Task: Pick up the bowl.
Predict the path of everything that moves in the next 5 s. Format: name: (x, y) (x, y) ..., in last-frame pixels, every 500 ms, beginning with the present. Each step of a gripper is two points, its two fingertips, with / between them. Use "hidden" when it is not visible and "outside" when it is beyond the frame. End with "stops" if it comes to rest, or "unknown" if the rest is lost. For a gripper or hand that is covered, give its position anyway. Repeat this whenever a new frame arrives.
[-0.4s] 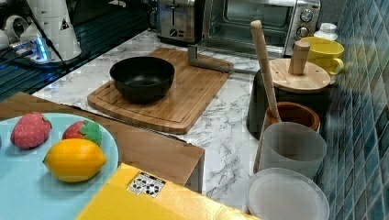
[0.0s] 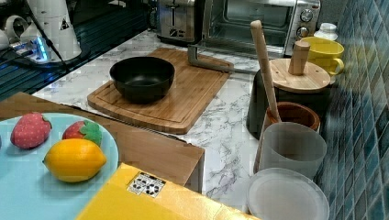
black robot gripper: outside outside outside (167, 31)/(191, 30) (150, 44)/(172, 42) (131, 58)/(149, 55) (112, 66)/(131, 61) (105, 75)/(124, 68) (106, 83)/(125, 75) (107, 86)/(125, 77) (115, 89)/(126, 83)

